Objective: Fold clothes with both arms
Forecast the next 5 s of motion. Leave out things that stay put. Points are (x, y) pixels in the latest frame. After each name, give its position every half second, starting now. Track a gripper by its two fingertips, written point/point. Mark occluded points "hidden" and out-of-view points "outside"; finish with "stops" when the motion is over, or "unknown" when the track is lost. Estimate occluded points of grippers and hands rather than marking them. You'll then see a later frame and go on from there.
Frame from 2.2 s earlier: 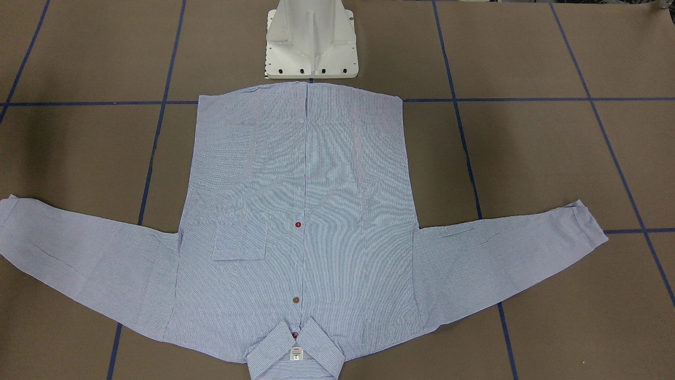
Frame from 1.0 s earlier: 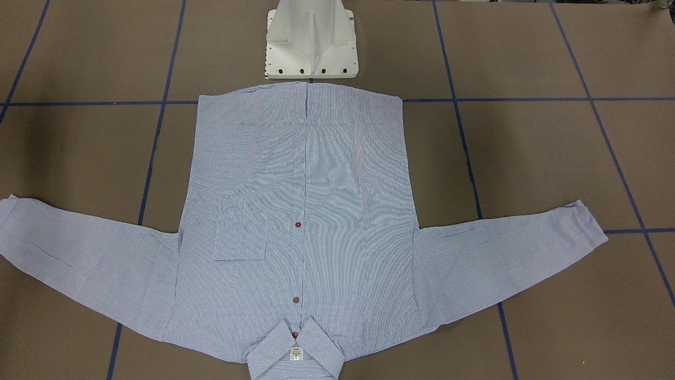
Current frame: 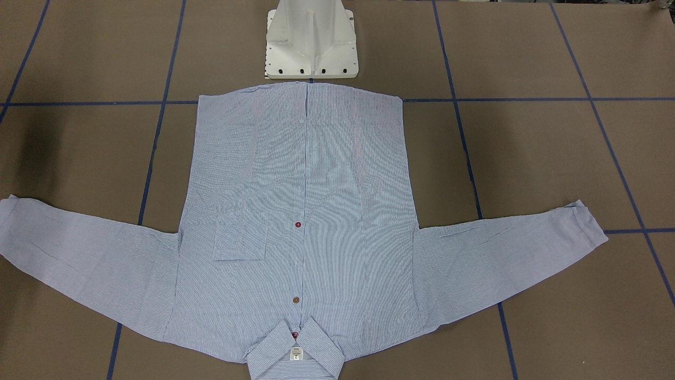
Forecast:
light blue striped shirt: (295, 236) (295, 236) (295, 236) (295, 236) (295, 236) (295, 236) (297, 236) (300, 236) (312, 236) (325, 236) (331, 235)
robot's right gripper: outside outside (4, 208)/outside (13, 208)/outside (18, 208)/(3, 200) (19, 207)/(9, 202) (17, 204)/(16, 204) (40, 217)/(38, 217) (135, 247)/(133, 247) (257, 244)/(255, 243) (311, 244)/(309, 244)

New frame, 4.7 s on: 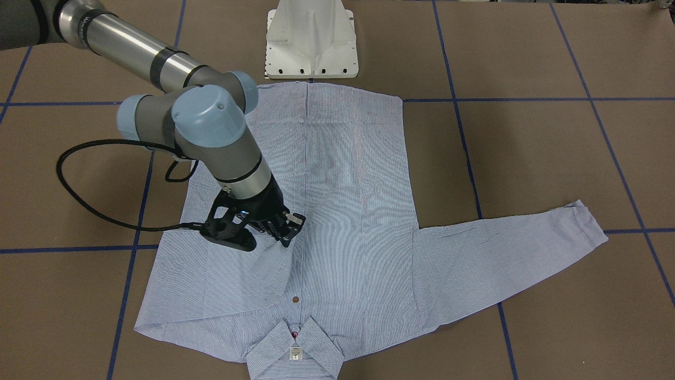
robot's left gripper: outside outside outside outside outside (672, 200)/(632, 191) (642, 216)/(613, 215) (616, 205)/(596, 206) (591, 199)/(578, 202) (590, 203)/(579, 207) (588, 206)/(579, 209)
robot's right gripper: (287, 244)/(285, 243) (320, 244)/(318, 244) (330, 248)/(328, 248) (347, 248)/(334, 245) (378, 239)/(336, 232) (343, 235)/(303, 228) (327, 232)/(288, 225) (309, 233)/(270, 226) (294, 230)/(255, 223) (288, 228)/(250, 221) (287, 228)/(249, 222)

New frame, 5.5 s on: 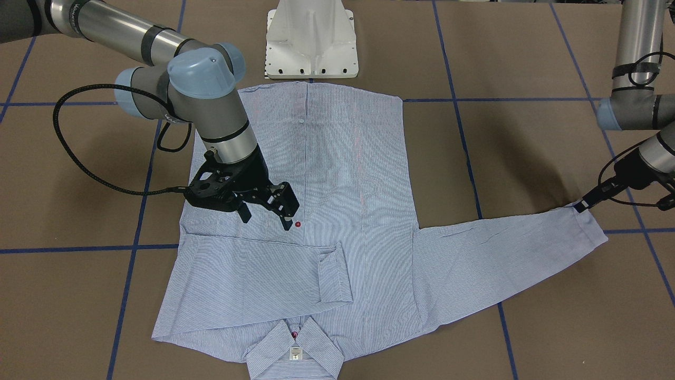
light blue striped shirt: (334, 235) (334, 235) (334, 235) (331, 235) (321, 234) (310, 232) (300, 230) stops
robot's left gripper: (585, 207)/(576, 210) (582, 207)/(576, 210) (578, 209)/(578, 209) (552, 202)/(552, 202) (488, 228)/(488, 228) (359, 229)/(358, 229) (283, 215)/(282, 215) (256, 204)/(256, 204) (249, 196)/(249, 196) (236, 193)/(233, 192) (245, 187)/(211, 179)
robot's right gripper: (288, 228)/(250, 221) (289, 228)/(251, 222) (290, 228)/(252, 221) (270, 229)/(232, 221) (207, 234)/(166, 226) (147, 241)/(106, 230) (110, 243)/(67, 232) (109, 244)/(66, 233) (108, 245)/(65, 234) (108, 248)/(65, 237) (114, 241)/(72, 231)

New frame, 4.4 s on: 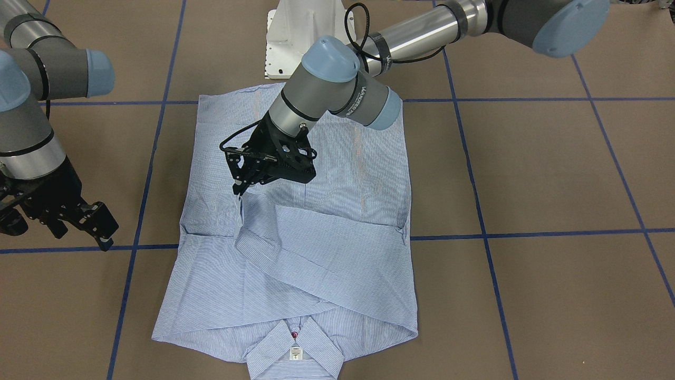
robot's left gripper: (236, 193)/(235, 193) (242, 190)/(213, 184) (288, 160)/(250, 146) (333, 141)/(300, 128) (357, 132)/(326, 119) (360, 131)/(328, 118) (361, 132)/(329, 119) (361, 132)/(329, 119) (363, 133)/(331, 121) (397, 118)/(370, 117) (402, 103)/(380, 109)
robot's right gripper: (108, 248)/(65, 236) (111, 244)/(69, 233) (152, 205)/(115, 194) (214, 138)/(189, 125) (213, 104)/(193, 89) (212, 108)/(195, 95) (215, 107)/(198, 95) (210, 105)/(199, 97) (205, 99)/(205, 99) (207, 94)/(207, 94) (208, 93)/(208, 93)

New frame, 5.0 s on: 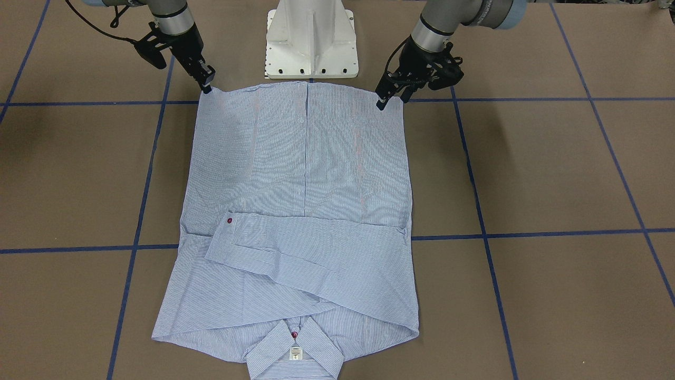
light blue striped shirt: (295, 230) (295, 230) (295, 230) (295, 230) (295, 230) (294, 229) (294, 219) (294, 213) (294, 213) (294, 219) (292, 245)
robot's left gripper: (402, 103)/(379, 109) (410, 101)/(391, 108) (408, 99)/(392, 105) (407, 99)/(393, 105) (403, 103)/(397, 105) (398, 100)/(398, 100) (401, 81)/(400, 81) (389, 66)/(389, 66) (387, 73)/(387, 73) (408, 105)/(408, 105) (423, 153)/(423, 153)
robot's right gripper: (208, 93)/(208, 93) (208, 93)/(207, 93) (207, 94)/(207, 93) (206, 94)/(205, 94) (204, 94)/(204, 94) (202, 94)/(202, 94) (195, 89)/(195, 89) (192, 86)/(192, 86) (195, 92)/(195, 92) (184, 111)/(184, 110) (165, 143)/(164, 143)

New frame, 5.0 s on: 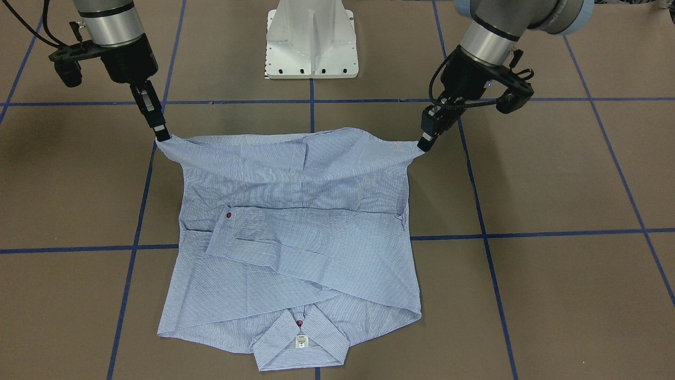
light blue striped shirt: (292, 245) (293, 256) (294, 268) (295, 272) stops
robot's left gripper: (423, 150)/(423, 151) (432, 188)/(432, 188) (436, 233)/(436, 233) (436, 276)/(436, 276) (435, 303)/(435, 304) (434, 313)/(434, 313) (433, 313)/(433, 314) (438, 322)/(436, 324) (448, 324)/(437, 332) (452, 314)/(440, 322) (453, 310)/(441, 318)
robot's right gripper: (165, 142)/(165, 141) (158, 174)/(158, 174) (149, 225)/(149, 224) (147, 264)/(147, 264) (155, 291)/(154, 290) (158, 301)/(158, 300) (158, 307)/(158, 306) (163, 316)/(158, 303) (171, 314)/(164, 298) (182, 253)/(173, 239) (186, 224)/(175, 210)

